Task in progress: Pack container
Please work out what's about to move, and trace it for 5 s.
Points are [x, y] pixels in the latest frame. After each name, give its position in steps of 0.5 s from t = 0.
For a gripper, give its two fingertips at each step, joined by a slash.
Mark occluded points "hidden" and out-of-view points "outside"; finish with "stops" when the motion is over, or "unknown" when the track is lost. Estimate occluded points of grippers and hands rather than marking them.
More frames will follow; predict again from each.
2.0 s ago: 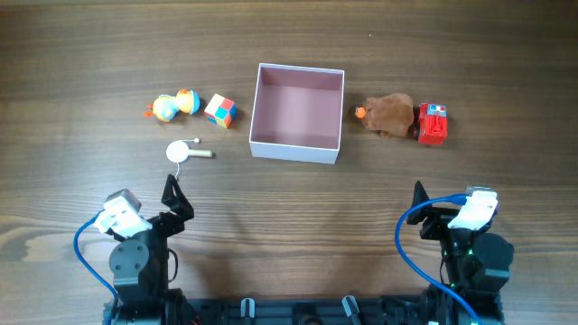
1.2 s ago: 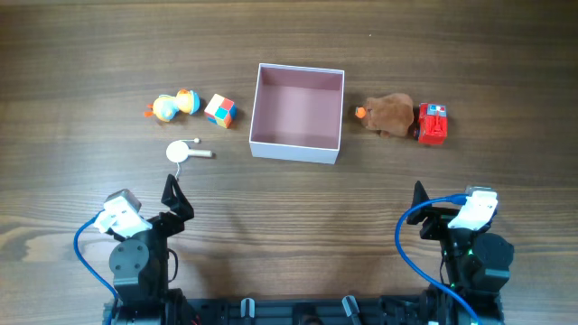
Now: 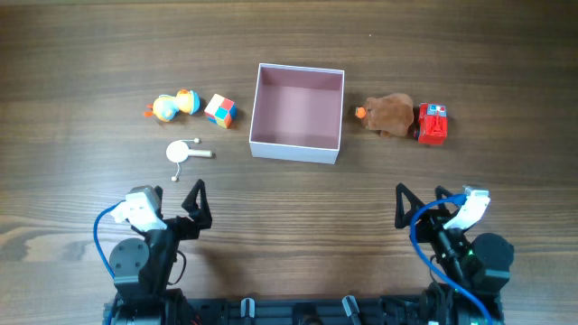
brown plush animal: [387, 115] [387, 115] [387, 115] [387, 115] [364, 105] [336, 94] [308, 82] [290, 89] [286, 92] [286, 99] [290, 108]
robot's left gripper: [161, 187]/[200, 182] [155, 142]/[198, 135] [169, 124]/[208, 112] stops
robot's right gripper: [400, 186]/[434, 188] [399, 170]/[431, 178] [408, 91]/[455, 97] [376, 103]/[417, 107] [368, 119]/[394, 122] [380, 121]/[387, 122] [304, 80]/[314, 81] [283, 94]/[293, 95] [272, 97]/[298, 101] [271, 101]/[307, 105] [287, 110]/[318, 111]

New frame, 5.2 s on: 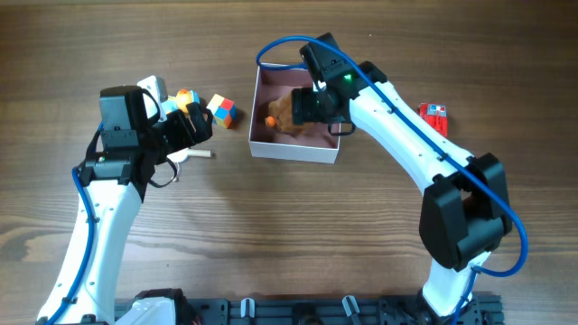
white box with pink interior: [297, 113] [308, 116] [311, 117] stops
brown plush animal: [291, 112] [299, 116] stops
red toy truck: [432, 124] [432, 124] [432, 124] [432, 124] [431, 124] [406, 109] [365, 92] [330, 103] [335, 101] [337, 114] [337, 114]
robot's right gripper: [298, 113]/[333, 111] [315, 117]/[352, 113] [339, 103]/[341, 103] [431, 106]/[469, 116] [421, 122]/[451, 130] [422, 128]/[441, 133] [346, 105]/[368, 103] [326, 114]/[346, 111] [328, 106]/[348, 104] [324, 106]/[354, 103] [353, 90]/[396, 95]

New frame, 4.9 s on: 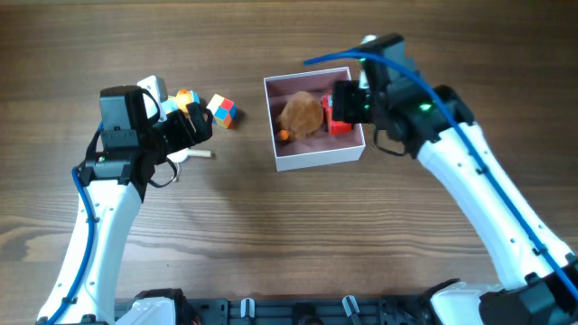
orange and blue toy duck: [174, 105] [174, 105] [174, 105] [174, 105] [175, 105] [182, 102] [224, 106] [294, 132] [303, 147] stops
robot's left gripper: [172, 127]/[210, 114] [177, 133]/[214, 120] [150, 107]/[194, 93] [140, 112]/[177, 94] [152, 112]/[173, 103] [171, 106]/[172, 106] [218, 90]/[218, 90] [308, 128]/[308, 128] [287, 142]/[304, 138] [222, 98]/[259, 96] [203, 93]/[232, 108]
robot's right gripper: [336, 96]/[374, 96] [440, 95]/[488, 118] [461, 110]/[504, 140] [459, 117]/[502, 146] [458, 121]/[501, 150] [457, 124]/[501, 153] [457, 126]/[501, 154] [456, 130]/[500, 157] stops

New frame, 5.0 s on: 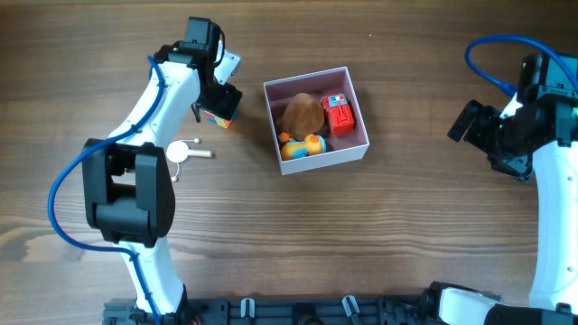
multicolored puzzle cube: [220, 111] [220, 112] [216, 120] [295, 119] hidden hidden hidden [351, 148] stops
robot's left gripper: [203, 95]/[232, 109] [214, 103]/[236, 113] [209, 118]/[228, 122] [302, 107]/[324, 104] [328, 133]/[349, 130] [338, 147]/[361, 145] [302, 126]/[348, 127] [186, 144]/[217, 131] [197, 173]/[206, 147] [201, 166]/[207, 139] [193, 169]/[197, 144]

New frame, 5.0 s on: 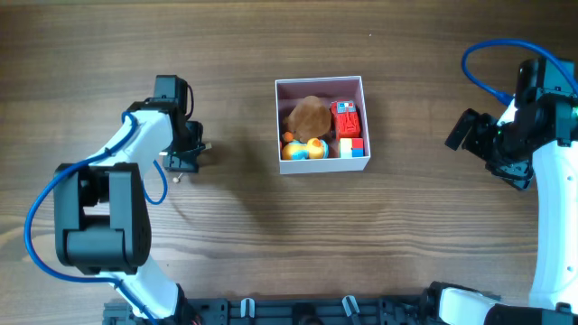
white rattle drum: [185, 153] [185, 161] hidden hidden hidden [328, 138] stops
robot's left gripper: [193, 169]/[197, 145] [195, 169]/[198, 167] [266, 113]/[269, 113] [326, 138]/[329, 139] [316, 149]/[330, 150] [316, 125]/[316, 125] [284, 108]/[284, 108] [265, 108]/[295, 112] [145, 122]/[198, 109] stops
robot's right gripper: [451, 143]/[497, 170] [452, 140]/[497, 168] [452, 139]/[497, 166] [452, 139]/[497, 167] [452, 139]/[497, 167] [451, 136]/[495, 164] [428, 129]/[470, 150] [426, 134]/[468, 153] [426, 134]/[468, 153] [428, 133]/[470, 152] [424, 167]/[479, 159]

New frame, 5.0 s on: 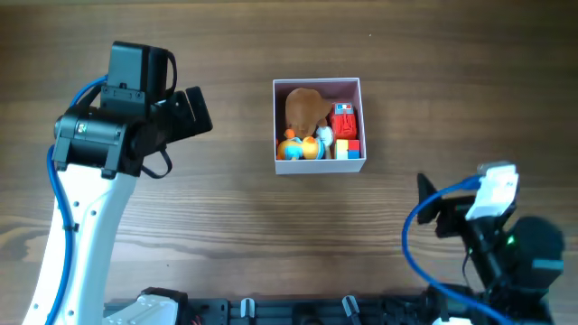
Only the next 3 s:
robot's left gripper: [145, 123]/[198, 109] [145, 122]/[198, 109] [145, 122]/[198, 109] [119, 127]/[177, 110] [127, 164]/[178, 160] [147, 187]/[193, 184] [150, 191]/[195, 188]
robot's right gripper: [424, 167]/[479, 159] [410, 192]/[460, 184] [400, 200]/[446, 194] stops

